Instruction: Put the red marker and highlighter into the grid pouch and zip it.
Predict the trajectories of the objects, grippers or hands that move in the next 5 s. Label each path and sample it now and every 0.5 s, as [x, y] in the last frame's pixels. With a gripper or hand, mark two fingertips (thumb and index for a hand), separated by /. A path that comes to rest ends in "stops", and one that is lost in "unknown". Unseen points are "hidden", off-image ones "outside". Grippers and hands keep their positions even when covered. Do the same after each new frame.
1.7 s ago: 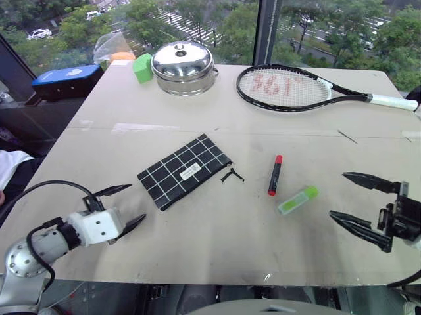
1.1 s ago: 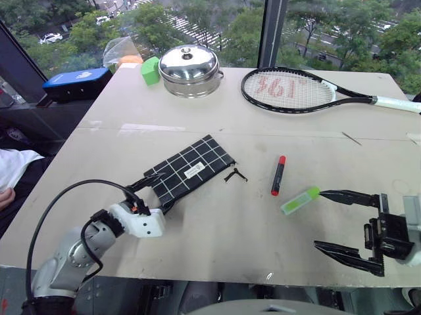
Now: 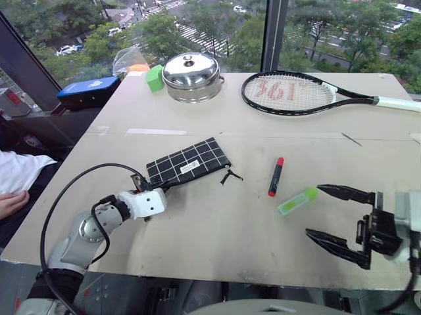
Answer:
black grid pouch: [188, 164] [221, 151] [235, 144] [240, 143] [246, 144] [256, 146] [248, 145] [256, 145] [256, 144] [250, 140] [243, 138]
red marker: [276, 177] [274, 176] [272, 176] [271, 176] [271, 176] [271, 176] [270, 175] stops
left gripper: [168, 181]/[171, 184] [195, 163]/[198, 166] [208, 153]/[211, 156] [213, 152]/[216, 155] [219, 151]/[221, 154] [228, 149]/[230, 153] [234, 147]/[236, 151] [230, 148]/[232, 151] [229, 147]/[231, 151] [229, 147]/[231, 151] [225, 146]/[227, 150]
right gripper: [316, 186]/[305, 230] [285, 154]/[264, 174] [271, 152]/[263, 157] [272, 150]/[269, 153] [268, 149]/[266, 152] [249, 152]/[248, 155] [230, 160]/[228, 163] [255, 164]/[253, 167] [264, 149]/[261, 152] [250, 143]/[248, 147] [254, 145]/[251, 152]
human hand: [24, 192]/[28, 199] [6, 194]/[6, 202] outside outside outside outside outside outside outside outside outside

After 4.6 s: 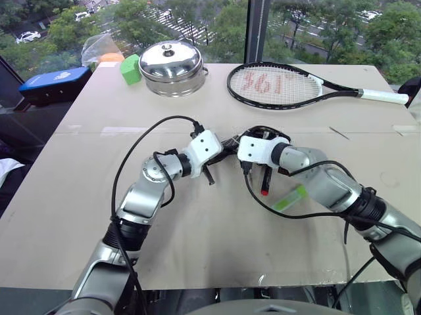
black grid pouch: [249, 140] [243, 138] [239, 138] [237, 138] [246, 142] [253, 146] [250, 147] [254, 155] [255, 152] [266, 150] [264, 148]
red marker: [268, 175] [267, 175] [266, 175] [275, 167] [264, 149] hidden hidden hidden hidden hidden hidden
green highlighter: [290, 199] [291, 199] [292, 199] [292, 199] [290, 198] [294, 200] [293, 200] [292, 199] [295, 168] [274, 152] [272, 144]
left gripper: [230, 147]/[232, 151] [224, 145]/[226, 149] [219, 144]/[221, 147] [216, 144]/[218, 148] [226, 147]/[228, 151] [235, 150]/[237, 154] [227, 152]/[229, 156] [228, 158]/[230, 162] [230, 153]/[232, 157] [247, 154]/[249, 158] [239, 150]/[241, 154]
right gripper: [247, 142]/[245, 146] [255, 147]/[252, 154] [262, 159]/[258, 164] [275, 160]/[271, 164] [263, 146]/[261, 151] [255, 138]/[249, 153] [293, 164]/[287, 189] [293, 192]/[296, 204] [303, 164]/[298, 177] [273, 148]/[270, 155] [291, 133]/[280, 156]

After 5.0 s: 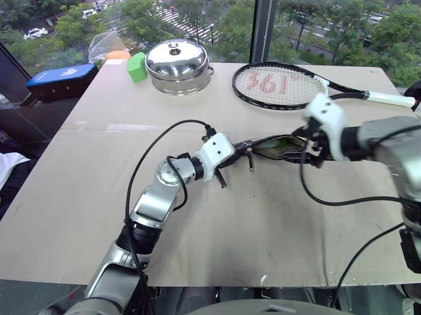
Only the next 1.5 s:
right gripper: [291, 133]/[280, 156] [275, 144]/[265, 159] [253, 147]/[248, 155] [243, 149]/[241, 152]

